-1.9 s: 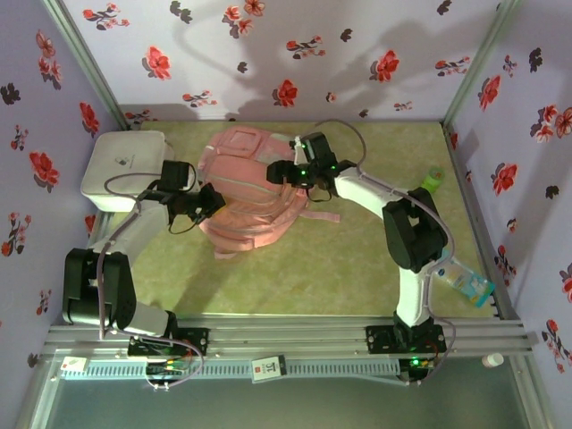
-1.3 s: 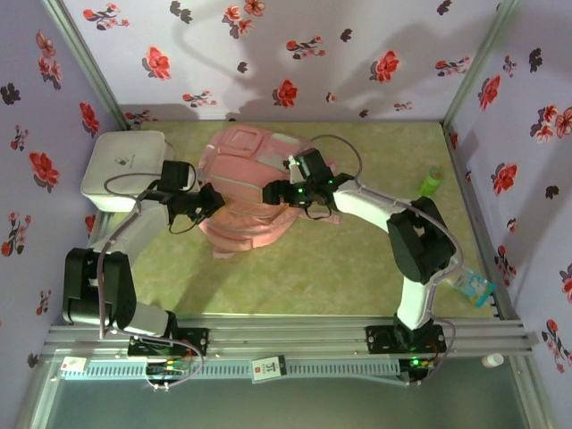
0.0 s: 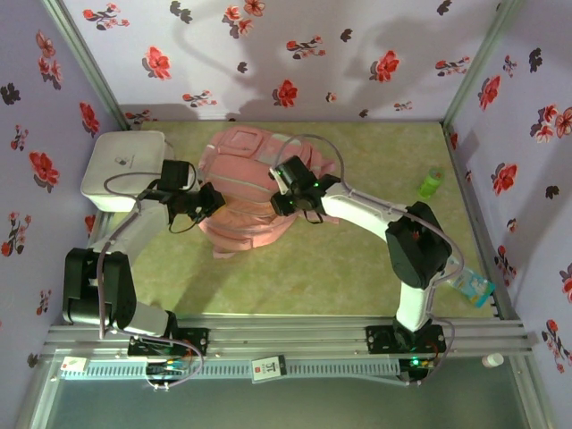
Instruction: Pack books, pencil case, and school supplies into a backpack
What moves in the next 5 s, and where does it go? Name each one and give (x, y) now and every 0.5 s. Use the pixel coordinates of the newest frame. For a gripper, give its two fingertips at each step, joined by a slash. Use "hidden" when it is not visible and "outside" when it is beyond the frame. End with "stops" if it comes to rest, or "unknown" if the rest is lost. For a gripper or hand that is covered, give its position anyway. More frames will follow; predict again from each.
pink backpack: (256, 187) (257, 187) (258, 187) (267, 187) stops
left gripper: (221, 203)/(223, 206) (221, 203)/(223, 206) (223, 202)/(225, 206) (234, 206)/(237, 210) (248, 203)/(250, 207) (267, 210)/(267, 214) (281, 219)/(279, 222) (278, 221)/(276, 224) (277, 220)/(275, 223) (259, 215)/(258, 218) (256, 212)/(255, 216)
right gripper: (277, 213)/(275, 209) (275, 215)/(273, 211) (277, 218)/(275, 214) (269, 227)/(267, 223) (274, 219)/(274, 215) (288, 207)/(289, 203) (299, 200)/(301, 195) (295, 200)/(297, 196) (289, 200)/(292, 196) (291, 200)/(293, 196) (303, 190)/(304, 186)

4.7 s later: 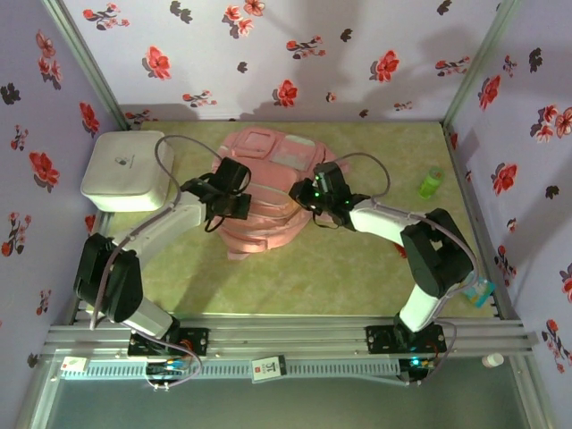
red wallet: (405, 239) (405, 239) (405, 239) (405, 239) (405, 239) (405, 239) (405, 239) (405, 239) (395, 236) (383, 235) (374, 236)
left gripper: (248, 212)/(247, 215) (262, 214)/(261, 217) (276, 218)/(274, 222) (268, 217)/(267, 220) (247, 209)/(246, 212) (242, 200)/(241, 204) (237, 190)/(237, 195) (235, 186)/(236, 191) stops
right gripper: (293, 199)/(295, 196) (308, 188)/(309, 184) (315, 194)/(316, 191) (311, 201)/(313, 198) (311, 198)/(312, 194) (316, 192)/(318, 188) (349, 202)/(351, 197) (373, 222)/(377, 216) (365, 224)/(371, 218) (359, 229)/(364, 222) (356, 239)/(360, 231)

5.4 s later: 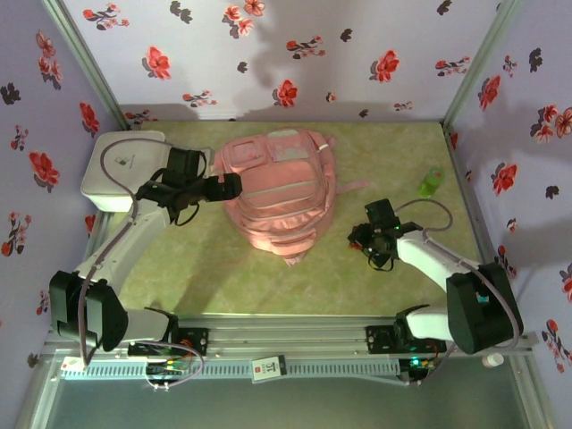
red wallet: (367, 236) (364, 231) (361, 226) (362, 214) (364, 202) (363, 202) (357, 190) (316, 196) (304, 179) hidden hidden
left gripper: (240, 186)/(240, 190) (240, 186)/(240, 190) (244, 187)/(245, 191) (268, 193)/(267, 198) (294, 208)/(290, 212) (292, 206)/(287, 210) (291, 195)/(288, 198) (297, 182)/(294, 186) (299, 180)/(296, 183) (306, 175)/(303, 179) (309, 172)/(306, 176)
right gripper: (354, 247)/(357, 238) (359, 239)/(362, 232) (364, 231)/(366, 226) (366, 218)/(367, 214) (369, 209)/(372, 205) (367, 209)/(370, 205) (363, 198)/(366, 194) (326, 201)/(329, 197) (308, 182)/(311, 178) (323, 183)/(326, 179) (342, 186)/(344, 182)

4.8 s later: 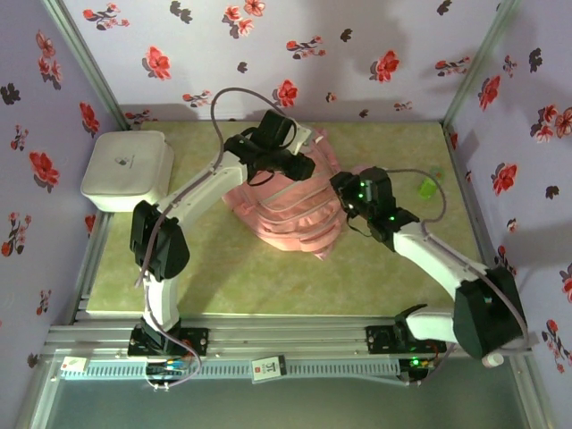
pink backpack: (288, 188) (288, 187) (288, 185) (289, 184) (295, 181) (305, 181) stops
left gripper: (310, 173)/(307, 177) (297, 175)/(295, 179) (277, 181)/(277, 184) (256, 186)/(259, 189) (266, 185)/(269, 189) (276, 187)/(279, 190) (275, 187)/(278, 190) (276, 187)/(278, 191) (277, 188)/(279, 192) (279, 191)/(282, 194) (280, 192)/(283, 195)
right gripper: (332, 184)/(334, 180) (335, 187)/(338, 183) (324, 188)/(327, 184) (314, 189)/(316, 186) (321, 190)/(323, 186) (286, 216)/(288, 212) (278, 212)/(280, 206) (276, 213)/(278, 209) (278, 216)/(280, 213) (296, 224)/(297, 220) (303, 227)/(304, 223)

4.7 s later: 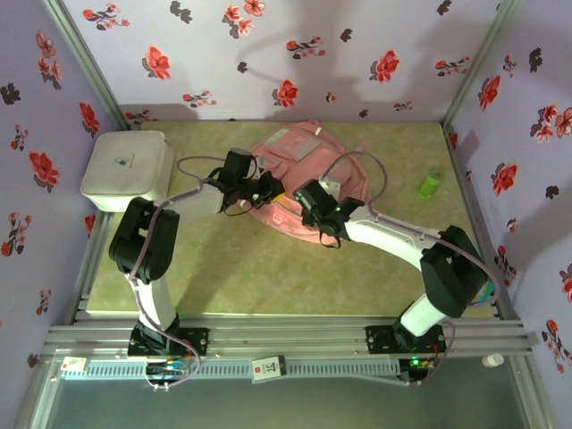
pink backpack: (307, 182) (307, 182) (305, 183) (292, 185) (278, 187) stops
left gripper: (281, 192)/(283, 196) (280, 191)/(282, 195) (273, 188)/(275, 192) (255, 185)/(257, 189) (241, 185)/(243, 190) (242, 187)/(245, 191) (241, 189)/(244, 192) (242, 191)/(244, 194) stops
right gripper: (304, 226)/(305, 223) (303, 227)/(304, 223) (312, 222)/(312, 219) (293, 213)/(293, 210) (264, 209)/(263, 206) (263, 209)/(262, 205) (271, 208)/(270, 204) (291, 204)/(290, 201) (311, 201)/(310, 197) (318, 197)/(316, 193) (321, 192)/(319, 188)

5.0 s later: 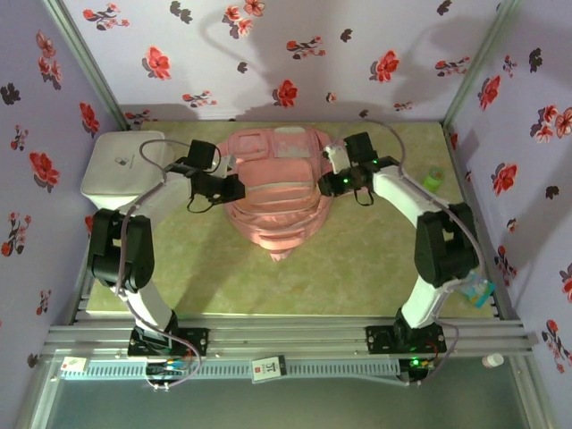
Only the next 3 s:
left gripper: (243, 193)/(244, 197) (256, 173)/(256, 178) (161, 179)/(198, 189) (124, 225)/(175, 210) (144, 213)/(189, 204) (146, 207)/(192, 198) (147, 207)/(193, 199)
right gripper: (321, 192)/(319, 188) (346, 180)/(347, 173) (374, 208)/(426, 217) (378, 207)/(427, 216) (380, 200)/(426, 209) stops

